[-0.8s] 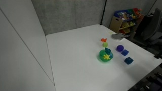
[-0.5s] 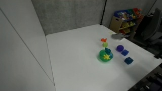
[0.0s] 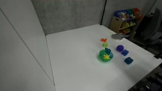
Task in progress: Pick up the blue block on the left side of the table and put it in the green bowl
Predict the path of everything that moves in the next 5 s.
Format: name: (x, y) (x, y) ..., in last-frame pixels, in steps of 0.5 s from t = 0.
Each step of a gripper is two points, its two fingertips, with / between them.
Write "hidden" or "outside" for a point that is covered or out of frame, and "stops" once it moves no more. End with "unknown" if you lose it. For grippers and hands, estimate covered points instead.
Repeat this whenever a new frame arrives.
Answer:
dark blue block: (129, 61) (129, 61) (129, 61) (129, 61) (129, 61) (129, 61) (129, 61) (129, 61) (129, 61) (129, 61) (125, 57)
gripper: outside outside/(160, 13) (150, 19)/(144, 20) (144, 30)/(139, 33) (142, 41)/(137, 44) (141, 46)/(135, 49) (140, 49)/(134, 52) (135, 55)/(130, 57) (133, 57)/(128, 59) (132, 60)/(127, 62) (128, 58)/(125, 60)

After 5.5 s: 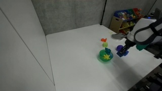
dark blue block: (121, 53) (116, 51) (113, 52) (112, 54) (111, 54) (111, 54) (111, 55) stops
gripper: (124, 53)/(121, 54) (119, 51)/(116, 53) (115, 52)/(112, 54) (115, 54)/(112, 56) (114, 53)/(111, 55) (112, 53)/(109, 55) (112, 52)/(108, 55) (113, 51)/(108, 54) (115, 47)/(110, 50) (124, 39)/(119, 42) (140, 30)/(134, 32)

